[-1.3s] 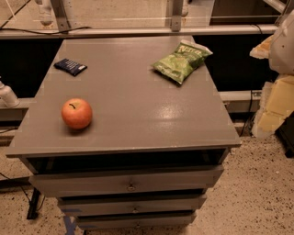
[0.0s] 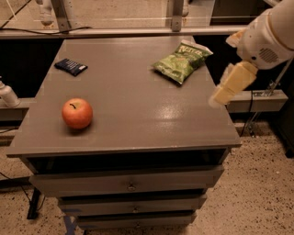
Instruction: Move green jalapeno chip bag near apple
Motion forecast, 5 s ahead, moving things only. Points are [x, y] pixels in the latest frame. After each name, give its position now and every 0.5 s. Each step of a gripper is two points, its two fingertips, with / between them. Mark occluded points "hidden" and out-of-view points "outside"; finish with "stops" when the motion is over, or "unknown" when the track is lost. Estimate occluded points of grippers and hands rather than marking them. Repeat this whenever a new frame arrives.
green jalapeno chip bag: [182, 61] [182, 61] [182, 61] [182, 61] [182, 61] [182, 61] [181, 61] [173, 59] [172, 58] [170, 57] [161, 60]
robot gripper: [213, 103]/[227, 41] [199, 89]/[222, 32] [193, 84]/[220, 30] [186, 80]/[217, 33] [174, 73]/[208, 40] [168, 74]/[199, 47] [168, 75]/[195, 50] [174, 70]/[189, 56] [178, 68]/[183, 63] [178, 62]/[181, 58] [172, 62]/[174, 59]

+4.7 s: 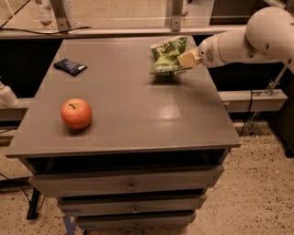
green jalapeno chip bag: [170, 56] [157, 62] [147, 69] [136, 78] [125, 84] [119, 87] [113, 92] [110, 96] [110, 98] [112, 101] [112, 103]
robot gripper: [178, 59]/[180, 56] [169, 63]/[171, 60] [161, 70]/[163, 65] [153, 78]/[155, 73] [142, 83]/[144, 78] [135, 86]/[138, 80] [130, 91]/[132, 85] [127, 95]/[129, 90] [125, 98]/[128, 92] [124, 104]/[129, 91] [135, 107]/[145, 75]

